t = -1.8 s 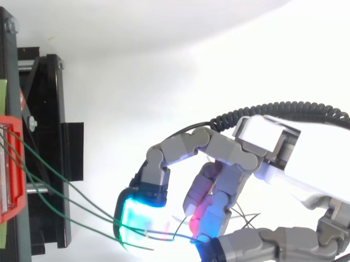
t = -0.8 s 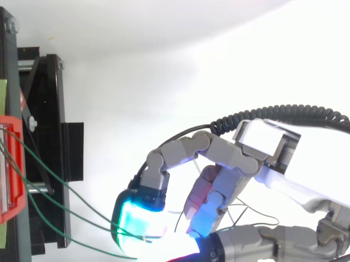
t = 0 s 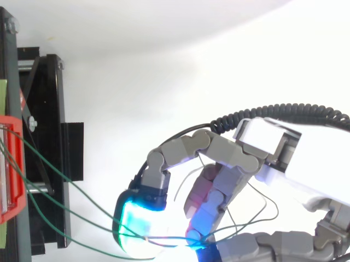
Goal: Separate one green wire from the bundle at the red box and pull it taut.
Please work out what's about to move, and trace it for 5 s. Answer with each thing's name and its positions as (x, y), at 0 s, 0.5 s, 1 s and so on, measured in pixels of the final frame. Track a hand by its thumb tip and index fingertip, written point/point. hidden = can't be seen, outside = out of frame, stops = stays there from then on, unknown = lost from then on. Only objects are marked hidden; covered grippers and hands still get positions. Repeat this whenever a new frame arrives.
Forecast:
thin green wire: (135, 234) (133, 228) (135, 227) (134, 221) (137, 217) (139, 219) (138, 219) (140, 221) (142, 219) (143, 215) (139, 196)
thin green wire: (134, 236) (131, 231) (135, 234) (133, 224) (131, 229) (129, 239) (128, 243) (128, 253) (129, 256) (130, 255) (129, 241)
thin green wire: (126, 258) (125, 257) (127, 255) (126, 252) (127, 251) (127, 251) (126, 252) (126, 256) (127, 258) (128, 259) (127, 248)
robot hand with glowing fingertips: (149, 261)/(137, 254) (138, 261)/(133, 247) (147, 261)/(136, 248) (140, 253)/(135, 245) (143, 256)/(136, 244) (144, 261)/(136, 244) (137, 260)/(134, 244) (143, 261)/(135, 246) (142, 260)/(138, 247) (136, 257)/(142, 248) (139, 214)/(142, 233)

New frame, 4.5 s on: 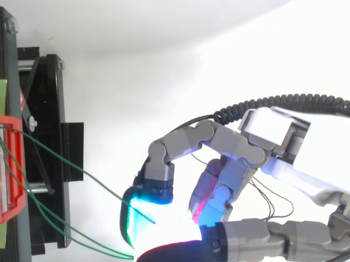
thin green wire: (143, 215) (139, 196) (142, 175) (143, 147) (147, 144) (148, 156) (149, 165) (145, 170) (135, 175) (131, 185) (121, 200)
thin green wire: (130, 255) (129, 241) (131, 216) (133, 189) (136, 184) (137, 190) (138, 195) (135, 191) (127, 179) (121, 194) (108, 200)
thin green wire: (128, 259) (127, 248) (129, 231) (131, 207) (134, 201) (135, 204) (136, 208) (122, 200) (89, 177) (90, 183) (86, 183)
robot hand with glowing fingertips: (136, 257)/(142, 248) (139, 214)/(142, 233) (143, 202)/(148, 207) (150, 163)/(153, 171) (152, 159)/(160, 164) (155, 179)/(161, 172) (155, 193)/(161, 180) (154, 198)/(160, 184) (155, 208)/(157, 192) (146, 216)/(147, 201) (131, 229)/(130, 214)

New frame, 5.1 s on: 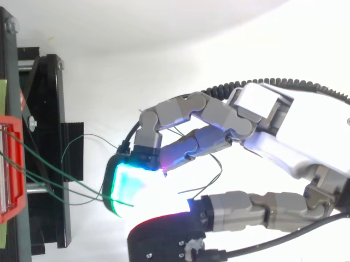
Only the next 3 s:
thin green wire: (119, 202) (110, 206) (113, 206) stops
thin green wire: (105, 201) (79, 177) (74, 181) stops
thin green wire: (85, 183) (89, 179) stops
robot hand with glowing fingertips: (129, 231)/(126, 217) (123, 238)/(121, 222) stops

